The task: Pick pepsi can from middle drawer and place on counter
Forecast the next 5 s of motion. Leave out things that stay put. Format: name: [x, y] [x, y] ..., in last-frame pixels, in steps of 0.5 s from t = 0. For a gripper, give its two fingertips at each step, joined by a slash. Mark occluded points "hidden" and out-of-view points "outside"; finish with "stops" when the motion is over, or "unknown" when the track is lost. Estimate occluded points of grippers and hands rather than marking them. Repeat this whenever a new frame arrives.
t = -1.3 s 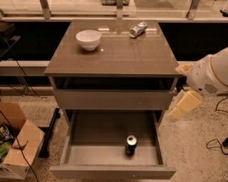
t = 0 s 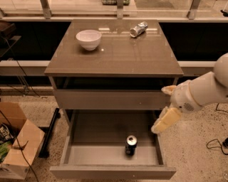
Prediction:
blue pepsi can: [131, 145] [131, 145] [131, 145] [131, 145] [131, 145] [131, 145] [131, 145] [131, 145] [131, 143] [132, 138] [135, 129]
robot gripper: [153, 131]/[162, 90] [145, 141]/[155, 103] [137, 148]/[148, 113] [132, 152]/[143, 121] [129, 156]/[141, 125] [125, 156]/[138, 129] [125, 152]/[135, 134] [124, 149]/[132, 138] [125, 146]/[131, 136] [126, 140]/[133, 131] [129, 132]/[136, 122]

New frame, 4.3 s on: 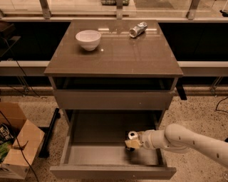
blue pepsi can: [131, 141] [134, 132] [141, 121] [148, 108] [152, 89] [156, 71] [154, 59] [144, 50] [138, 47] [139, 46] [136, 46]
robot gripper: [125, 143]/[132, 134] [128, 134]/[135, 124] [135, 125]/[142, 113] [142, 113]/[150, 97] [146, 95]/[154, 78] [150, 77]/[159, 58] [146, 65]/[157, 46] [137, 55]/[147, 37] [132, 51]/[140, 34] [132, 51]/[140, 36] [129, 50]/[137, 36]

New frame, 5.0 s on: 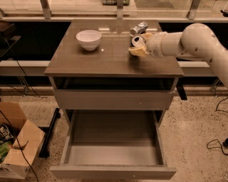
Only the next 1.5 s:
blue pepsi can: [136, 46] [131, 47] [133, 50] [137, 52]
robot gripper: [129, 50]/[137, 36] [125, 54]/[135, 39] [123, 61]/[139, 37] [123, 65]/[143, 32]

